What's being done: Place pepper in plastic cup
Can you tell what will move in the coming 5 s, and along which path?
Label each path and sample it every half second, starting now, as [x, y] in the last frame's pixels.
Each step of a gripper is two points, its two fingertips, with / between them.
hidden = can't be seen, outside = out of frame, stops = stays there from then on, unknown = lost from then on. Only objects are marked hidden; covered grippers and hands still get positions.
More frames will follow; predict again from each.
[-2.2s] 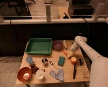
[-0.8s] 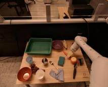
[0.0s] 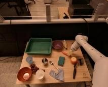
robot's right gripper: [68, 55]/[70, 51] [68, 51]/[69, 51] [67, 51]/[67, 50] [66, 51]/[66, 50] [65, 51]/[66, 49] [65, 54]/[67, 48] [65, 55]/[67, 48] [65, 57]/[67, 49] [66, 57]/[66, 51] [66, 55]/[66, 53] [66, 54]/[66, 53]

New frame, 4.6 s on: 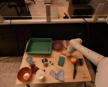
red chili pepper: [66, 55] [66, 54] [63, 51] [60, 50] [57, 50] [53, 51] [50, 52] [48, 53] [46, 53] [44, 54] [42, 54]
robot's right gripper: [66, 55]/[66, 53] [66, 53]/[66, 53] [66, 50]/[66, 49] [62, 49]/[62, 49] [58, 49]/[57, 48] [55, 50]/[55, 49] [52, 51]/[52, 50] [50, 52]/[49, 51] [48, 52]/[47, 52] [46, 53]/[46, 52] [44, 54]/[44, 53]

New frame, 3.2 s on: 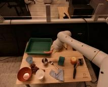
red chili pepper: [49, 52] [47, 53] [45, 53] [43, 54] [41, 54] [40, 55] [38, 55] [36, 56] [34, 56] [32, 56] [31, 57]
robot's right gripper: [52, 51]/[51, 51] [49, 52]/[48, 51] [47, 53]/[47, 52] [45, 53]/[45, 53] [44, 54]/[43, 53] [42, 55]/[42, 54] [40, 55]/[40, 55] [38, 55]/[38, 55] [37, 56]/[36, 55] [35, 56]/[35, 56] [33, 56]/[33, 56]

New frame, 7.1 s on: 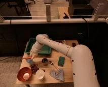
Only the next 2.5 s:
red chili pepper: [27, 58] [26, 59] [24, 60] [23, 60] [23, 60] [23, 59]
robot's right gripper: [30, 57]/[30, 57] [28, 57]/[28, 57] [26, 58]/[26, 58] [28, 59]/[27, 57] [31, 61]/[27, 55] [28, 62]/[22, 54]

